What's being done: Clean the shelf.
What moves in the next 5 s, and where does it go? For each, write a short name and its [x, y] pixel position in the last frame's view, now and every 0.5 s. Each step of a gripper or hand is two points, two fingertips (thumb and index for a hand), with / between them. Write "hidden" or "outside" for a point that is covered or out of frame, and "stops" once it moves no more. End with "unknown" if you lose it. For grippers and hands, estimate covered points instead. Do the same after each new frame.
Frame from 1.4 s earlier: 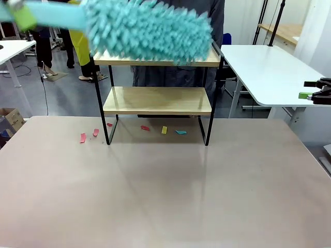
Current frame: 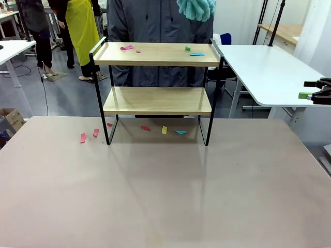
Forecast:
teal microfiber duster: [197, 4] [206, 16] [215, 28] [216, 44] [211, 52] [191, 53] [156, 53] [120, 49] [90, 28] [89, 17] [102, 7]
magenta paper scrap: [127, 48] [127, 48] [127, 48] [127, 48] [127, 48] [127, 48] hidden hidden [78, 121] stops
tiny pink paper scrap: [138, 51] [138, 51] [138, 51] [138, 51] [138, 51] [138, 51] hidden hidden hidden hidden [103, 139]
green paper scrap: [188, 49] [188, 49] [188, 49] [188, 49] hidden hidden hidden hidden [79, 114] hidden hidden
blue paper strip: [197, 54] [197, 54] [197, 54] [197, 54] hidden hidden hidden hidden [79, 116] hidden hidden
robot's left gripper: outside [223, 25]/[216, 27] [229, 48]/[223, 50] [226, 66]/[221, 68] [219, 72]/[214, 73] [202, 70]/[197, 71] [161, 66]/[157, 66] [116, 73]/[111, 73] [73, 50]/[68, 48] [90, 28]/[84, 27] [99, 18]/[93, 17]

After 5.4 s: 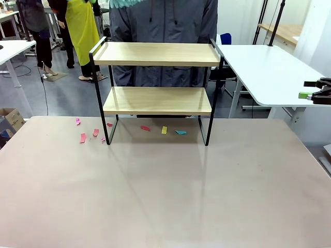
teal microfiber duster: [119, 1] [122, 42] [126, 104] [122, 156] [120, 167] [119, 168] [119, 168] [119, 168] [119, 168] [127, 163] [144, 152]
human hand: outside outside outside outside outside outside [153, 101]/[152, 110] [136, 120]/[138, 126] stops
robot's left gripper: [95, 4]/[90, 4] [65, 51]/[64, 51] [61, 95]/[61, 93] [67, 151]/[68, 147] [59, 159]/[59, 156] [61, 160]/[62, 157] [61, 160]/[62, 156] [61, 160]/[62, 156] [61, 160]/[62, 156] [63, 160]/[64, 156] [103, 164]/[101, 161]

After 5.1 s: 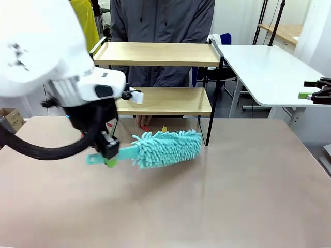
teal microfiber duster: [148, 150] [172, 146] [176, 145] [180, 140] [184, 137] [189, 139] [186, 142] [170, 143] [139, 143] [115, 141] [117, 139]
robot's left gripper: [111, 165]/[109, 162] [152, 167]/[148, 165] [159, 165]/[155, 164] [171, 159]/[167, 158] [182, 155]/[179, 154] [197, 163]/[193, 162] [197, 166]/[193, 166] [178, 169]/[174, 168] [138, 172]/[135, 171] [97, 167]/[93, 166] [103, 166]/[99, 164]

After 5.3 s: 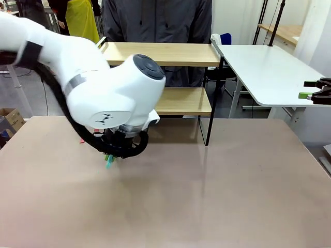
teal microfiber duster: [126, 136] [138, 143] [141, 147] [105, 143] [90, 143] [80, 143] [79, 143] [86, 138] [106, 131] [132, 141] [148, 148]
robot's left gripper: [113, 159]/[109, 158] [119, 160]/[115, 158] [105, 169]/[103, 167] [54, 156]/[52, 154] [0, 135]/[1, 131] outside outside outside [48, 133]/[48, 130] [79, 147]/[79, 144] [91, 156]/[91, 153]
robot's right gripper: [304, 85]/[300, 95] [304, 85]/[300, 95] [304, 85]/[300, 95] [304, 85]/[300, 95] [304, 85]/[300, 95] [304, 85]/[300, 95] [304, 85]/[300, 95] [305, 84]/[300, 94] [307, 57]/[311, 66] [282, 67]/[297, 72] [258, 102]/[270, 110]

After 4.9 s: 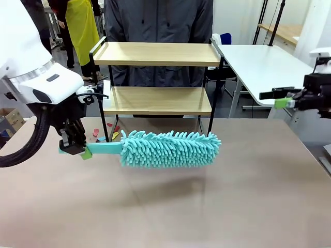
teal microfiber duster: [146, 149] [155, 145] [157, 145] [157, 146] [159, 144] [164, 140] [168, 137] stops
robot's left gripper: [88, 157]/[88, 153] [99, 156]/[99, 153] [101, 158]/[101, 155] [101, 159]/[101, 155] [105, 155]/[106, 152] [113, 151]/[113, 148] stops
robot's right gripper: [259, 97]/[274, 103] [248, 123]/[255, 139] [244, 124]/[249, 140] [241, 128]/[249, 143] [234, 126]/[244, 139] [233, 121]/[241, 134] [226, 120]/[232, 133] [226, 125]/[232, 137] [224, 128]/[232, 140] [221, 126]/[231, 139] [207, 130]/[218, 143]

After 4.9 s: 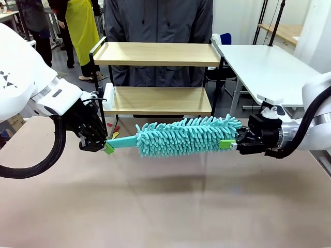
teal microfiber duster: [168, 138] [165, 138] [165, 138] [166, 139] [166, 140] [166, 140] [166, 141] [166, 141] [190, 78] [248, 22] [290, 14]
robot's left gripper: [112, 151]/[112, 148] [110, 151]/[111, 148] [110, 152]/[111, 149] [111, 152]/[111, 149] [108, 158]/[111, 142] [105, 137]/[105, 117] [67, 113]/[69, 94] [48, 118]/[52, 98] stops
robot's right gripper: [209, 129]/[220, 143] [204, 130]/[214, 143] [202, 132]/[208, 142] [202, 135]/[204, 138] [203, 134]/[204, 137] [203, 135]/[204, 137] [203, 135]/[204, 138] [203, 134]/[204, 137] [228, 81]/[230, 84] [300, 19]/[299, 19] outside

